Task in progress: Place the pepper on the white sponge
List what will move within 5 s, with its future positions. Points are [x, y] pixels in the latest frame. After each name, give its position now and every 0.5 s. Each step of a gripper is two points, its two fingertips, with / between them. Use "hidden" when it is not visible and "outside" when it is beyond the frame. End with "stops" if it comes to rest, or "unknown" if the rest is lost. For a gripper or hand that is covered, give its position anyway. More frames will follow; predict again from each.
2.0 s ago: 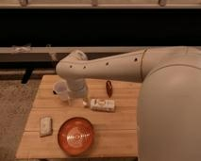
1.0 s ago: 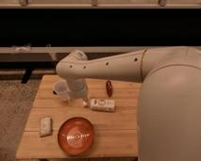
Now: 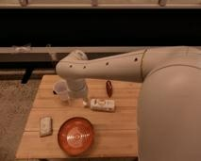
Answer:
dark red pepper: [109, 89] [109, 89] [109, 89] [109, 89] [109, 89] [109, 89] [109, 89] [109, 89] [108, 89] [106, 88] [102, 88]
robot's right gripper: [70, 106]/[90, 104] [70, 106]/[90, 104] [70, 106]/[90, 104] [70, 106]/[90, 104] [78, 102]/[96, 101] [92, 92]/[109, 92] [102, 88]/[116, 87] [101, 89]/[115, 88] [105, 90]/[111, 90] [107, 88]/[108, 88] [101, 87]/[102, 87]

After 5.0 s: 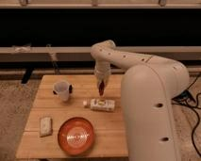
dark red pepper: [102, 88] [91, 98] [78, 110] [63, 116] [54, 119] [53, 121] [50, 122] [45, 122] [43, 124] [45, 125] [48, 124]
robot's right gripper: [101, 87]/[102, 87] [91, 96]/[92, 95] [79, 108]/[80, 107] [65, 115]/[66, 114] [54, 118]/[56, 118] [53, 121]/[55, 120] [50, 122]/[52, 121] [44, 122]/[45, 121] [38, 126]/[47, 122] [34, 131]/[55, 120] [34, 130]/[56, 120]

